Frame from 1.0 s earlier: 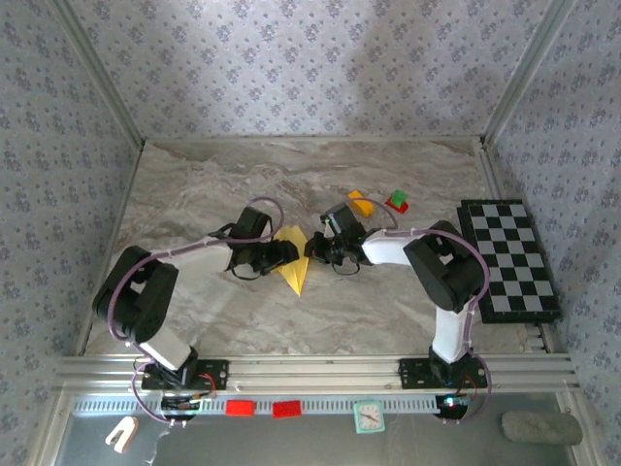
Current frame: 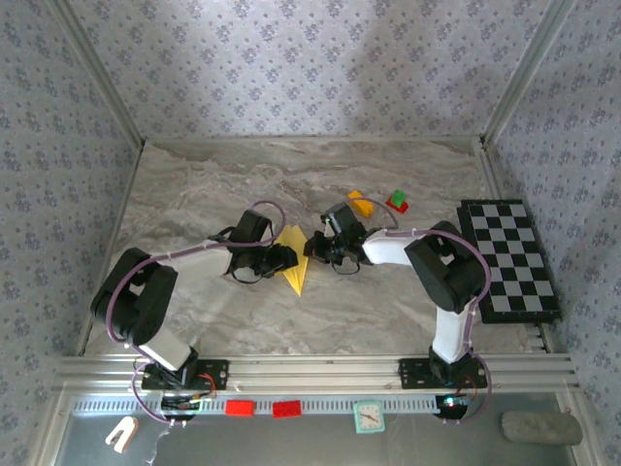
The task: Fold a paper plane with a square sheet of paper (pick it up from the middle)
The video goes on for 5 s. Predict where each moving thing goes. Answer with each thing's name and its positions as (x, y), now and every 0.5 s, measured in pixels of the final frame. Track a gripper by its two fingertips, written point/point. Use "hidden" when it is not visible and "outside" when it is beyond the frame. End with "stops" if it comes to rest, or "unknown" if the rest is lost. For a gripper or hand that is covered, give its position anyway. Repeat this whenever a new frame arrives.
yellow paper plane: (294, 256) (294, 256) (294, 255) (295, 255) (296, 255) (293, 254) (281, 252) (274, 256) (275, 257) (276, 259) (277, 228)
robot's left gripper: (288, 269)/(297, 264) (290, 272)/(299, 268) (290, 270)/(303, 265) (288, 270)/(298, 265) (290, 270)/(297, 267) (294, 265)/(295, 264) (273, 258)/(275, 258) (266, 264)/(270, 264) (268, 267)/(272, 267) (270, 269)/(272, 269) (268, 228)/(268, 228)
robot's right gripper: (305, 252)/(306, 253) (301, 247)/(303, 248) (301, 248)/(302, 248) (301, 248)/(302, 248) (301, 248)/(302, 249) (300, 245)/(310, 250) (332, 228)/(353, 235) (336, 231)/(358, 238) (338, 232)/(360, 239) (338, 232)/(361, 240) (343, 228)/(368, 235)

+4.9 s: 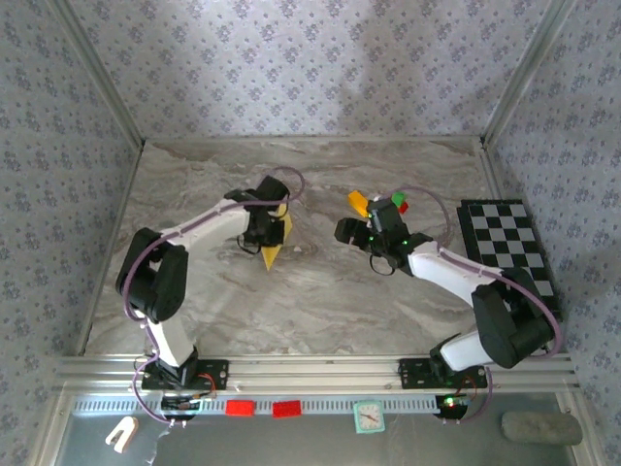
yellow paper plane: (277, 234) (277, 202) (279, 194) (278, 195) (278, 194) (273, 193) stops
robot's left gripper: (269, 243)/(270, 243) (271, 201)/(272, 201) (273, 204)/(277, 204) (268, 208)/(277, 208) (268, 208)/(279, 207) (266, 196)/(281, 194) (219, 177)/(254, 170) (150, 232)/(183, 217) (164, 235)/(198, 228) (173, 231)/(205, 226) (174, 224)/(207, 219)
robot's right gripper: (341, 229)/(365, 237) (349, 223)/(374, 231) (350, 222)/(376, 230) (350, 223)/(376, 231) (350, 224)/(376, 232) (352, 218)/(379, 226) (368, 188)/(402, 193) (415, 209)/(452, 214) (417, 227)/(452, 229) (408, 225)/(442, 223) (413, 220)/(446, 221)

